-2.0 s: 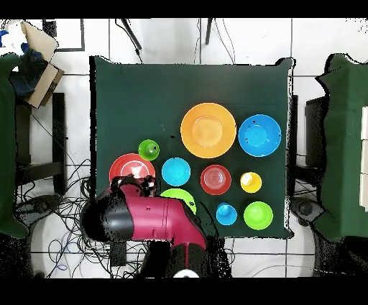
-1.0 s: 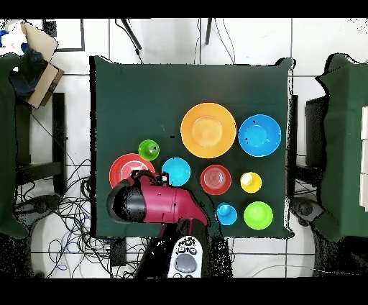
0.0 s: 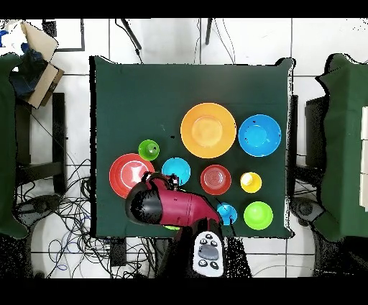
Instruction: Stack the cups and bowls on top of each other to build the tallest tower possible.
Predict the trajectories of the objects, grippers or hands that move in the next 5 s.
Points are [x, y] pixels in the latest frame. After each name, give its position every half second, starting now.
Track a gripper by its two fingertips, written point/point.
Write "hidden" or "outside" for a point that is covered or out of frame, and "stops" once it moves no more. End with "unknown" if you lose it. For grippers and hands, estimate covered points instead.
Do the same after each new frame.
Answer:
gripper: [160, 171]/[172, 173] [158, 173]/[169, 174] [157, 172]/[168, 174] [158, 171]/[169, 173] [160, 171]/[172, 173] [166, 173]/[178, 176] [167, 176]/[179, 178] [176, 166]/[187, 169] [177, 159]/[188, 162] stops

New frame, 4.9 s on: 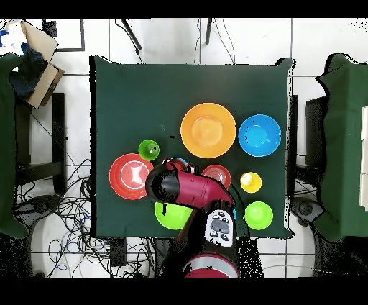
gripper: [179, 160]/[190, 163] [181, 160]/[192, 163] [182, 159]/[192, 162] [179, 159]/[189, 162] [176, 159]/[186, 162] [176, 159]/[186, 162] [175, 158]/[185, 162] [173, 157]/[184, 160] [175, 153]/[185, 156] stops

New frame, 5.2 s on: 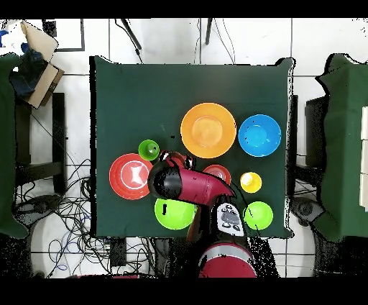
gripper: [175, 151]/[185, 154] [178, 153]/[189, 157] [180, 160]/[190, 163] [181, 162]/[190, 166] [180, 163]/[189, 167] [179, 163]/[188, 166] [179, 160]/[189, 163] stops

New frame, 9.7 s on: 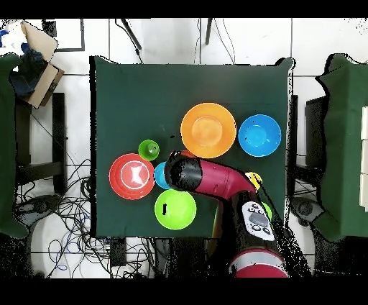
gripper: [182, 155]/[192, 158] [183, 151]/[194, 154] [177, 144]/[189, 146] [160, 141]/[172, 144] [142, 127]/[153, 131] [145, 118]/[155, 124] [157, 117]/[167, 123] [152, 116]/[162, 122] [145, 115]/[155, 121] [133, 119]/[143, 126] [131, 130]/[141, 137]

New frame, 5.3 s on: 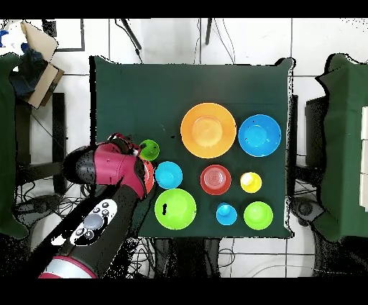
gripper: [135, 135]/[144, 142] [141, 136]/[150, 143] [151, 132]/[160, 139] [150, 133]/[158, 141] [144, 133]/[153, 140] [139, 134]/[148, 142] [139, 135]/[148, 142] [139, 137]/[148, 144] stops

